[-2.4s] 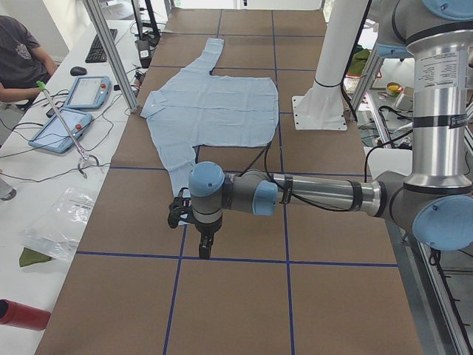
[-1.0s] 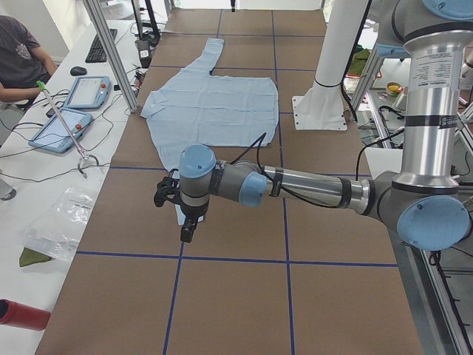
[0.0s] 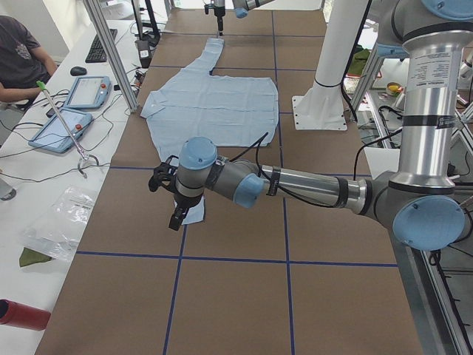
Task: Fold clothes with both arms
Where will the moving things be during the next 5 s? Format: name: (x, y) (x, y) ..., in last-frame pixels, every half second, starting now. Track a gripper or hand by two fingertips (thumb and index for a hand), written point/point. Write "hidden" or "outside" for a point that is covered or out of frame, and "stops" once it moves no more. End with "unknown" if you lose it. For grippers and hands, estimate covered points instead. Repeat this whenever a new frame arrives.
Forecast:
hand on the right: outside outside outside outside outside (59, 68)/(61, 73) (85, 64)/(90, 65) (92, 60)/(99, 61) (81, 58)/(86, 60) outside outside
robot's left gripper: (177, 227)/(189, 204) (177, 227)/(189, 204) (177, 227)/(189, 204) (176, 226)/(189, 204) (176, 225)/(189, 202) (176, 224)/(188, 202) (175, 223)/(188, 201) (175, 223)/(188, 201) (176, 226)/(188, 203) (177, 230)/(189, 207) (180, 236)/(191, 212)
robot's right gripper: (222, 37)/(220, 31) (220, 41)/(219, 36) (220, 42)/(219, 37) (221, 42)/(220, 37) (221, 42)/(221, 37) (222, 42)/(221, 38) (221, 41)/(221, 40) (218, 38)/(218, 38) (209, 29)/(209, 29) (195, 30)/(195, 30) (186, 54)/(186, 54)

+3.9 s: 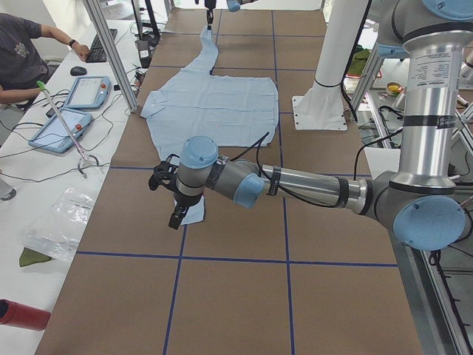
robot's left gripper: (176, 225)/(188, 203) (177, 229)/(189, 206) (180, 235)/(191, 212) (181, 239)/(192, 215) (181, 242)/(192, 218) (180, 246)/(191, 222) (179, 246)/(189, 222) (179, 239)/(184, 214) (196, 222)/(193, 201) (205, 220)/(200, 203) (203, 223)/(199, 209)
robot's right gripper: (210, 30)/(210, 30) (196, 29)/(196, 28) (187, 51)/(187, 51) (182, 74)/(182, 74) (186, 91)/(186, 91) (189, 105)/(188, 104) (191, 112)/(188, 105) (192, 102)/(190, 92) (198, 84)/(197, 74) (202, 71)/(201, 63) (203, 69)/(202, 61)

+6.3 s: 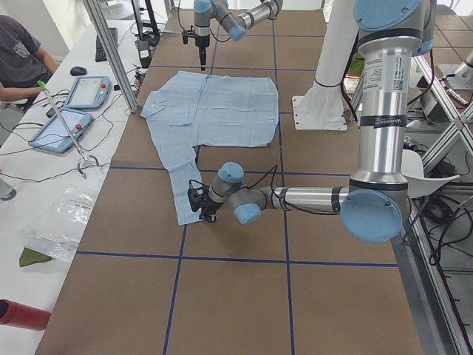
light blue shirt: (208, 122) (208, 120) (208, 119) (208, 117) (209, 114) stops
robot's left gripper: (201, 217)/(201, 217) (200, 211)/(200, 210) (189, 189)/(189, 188) (174, 145)/(174, 145) (175, 104)/(175, 104) (186, 77)/(186, 77) (199, 83)/(199, 83) (205, 77)/(205, 77) (204, 78)/(204, 78) (222, 81)/(218, 73) (221, 92)/(216, 77)
robot's right gripper: (204, 70)/(203, 62) (204, 68)/(203, 60) (208, 58)/(206, 50) (209, 46)/(205, 38) (211, 36)/(208, 28) stops

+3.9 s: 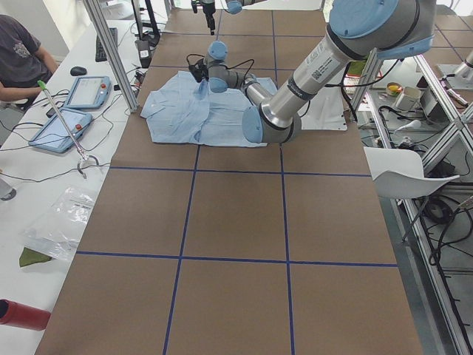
robot's left gripper: (203, 78)/(203, 78) (220, 81)/(217, 73) (222, 91)/(217, 76) (222, 100)/(217, 85) (227, 106)/(224, 90) (231, 108)/(227, 91) stops
robot's right gripper: (213, 35)/(210, 28) (213, 35)/(210, 28) (213, 35)/(210, 28) (217, 37)/(216, 31) (235, 52)/(234, 45) (256, 68)/(255, 61) (267, 76)/(265, 68) (268, 81)/(267, 73) (268, 82)/(267, 75) stops

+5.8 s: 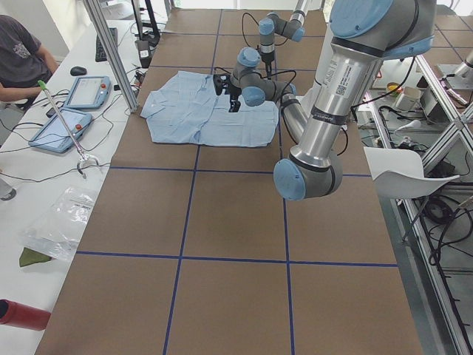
hand on the right: outside outside (6, 37)/(1, 40) (7, 41)/(2, 43) (10, 48)/(3, 50) (10, 47)/(3, 47) (9, 46)/(2, 46) (6, 53)/(1, 56) (8, 50)/(1, 54) stops
hand on the left: outside outside (1, 35)/(6, 33) (1, 38)/(8, 37) (2, 43)/(13, 45) (2, 42)/(13, 45) (1, 43)/(11, 47) (2, 53)/(11, 56) (3, 46)/(9, 45) (3, 39)/(8, 35) (8, 41)/(16, 38)
robot's left gripper: (230, 111)/(226, 95) (230, 112)/(226, 96) (234, 122)/(229, 107) (258, 137)/(252, 123) (266, 146)/(260, 135) (265, 147)/(260, 138) (264, 147)/(260, 139) (264, 147)/(261, 140) (267, 148)/(264, 142) (267, 146)/(265, 142) (266, 144)/(266, 144)

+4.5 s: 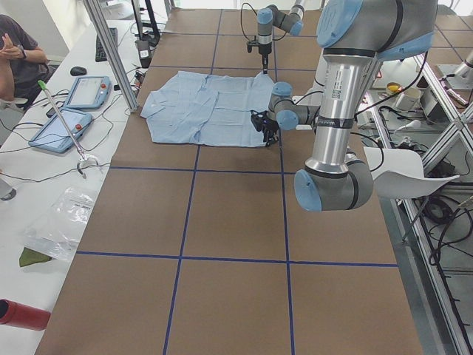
light blue shirt: (210, 110) (209, 110) (208, 109) (206, 109) (203, 108) (201, 108) (198, 108) (194, 107) (190, 107) (185, 106) (185, 104)
hand on the right: (10, 47)/(1, 51) (11, 49)/(3, 54) (12, 50)/(4, 56) (12, 51)/(4, 56) (12, 51)/(4, 56) (11, 52)/(3, 57) (11, 53)/(2, 57) (9, 55)/(2, 59) (7, 57)/(1, 62) (4, 59)/(0, 64) (6, 64)/(0, 69)
hand on the left: (3, 39)/(7, 35) (8, 41)/(16, 38) (10, 42)/(21, 41) (7, 43)/(19, 42) (3, 44)/(17, 43) (3, 46)/(17, 44) (7, 50)/(19, 47) (7, 48)/(18, 48) (6, 46)/(15, 49) stops
robot's left gripper: (267, 146)/(265, 142) (266, 144)/(266, 144) (263, 139)/(263, 139) (256, 134)/(256, 134) (249, 130)/(249, 130) (244, 131)/(244, 131) (240, 128)/(240, 128) (219, 119)/(219, 119) (196, 115)/(196, 115) (173, 115)/(173, 115) (162, 122)/(162, 122)
robot's right gripper: (265, 74)/(265, 74) (266, 73)/(266, 73) (264, 72)/(264, 71) (257, 64)/(257, 64) (252, 59)/(252, 59) (251, 57)/(251, 57) (242, 54)/(242, 54) (227, 49)/(227, 49) (208, 45)/(208, 45) (196, 44)/(196, 44) (188, 48)/(188, 48)

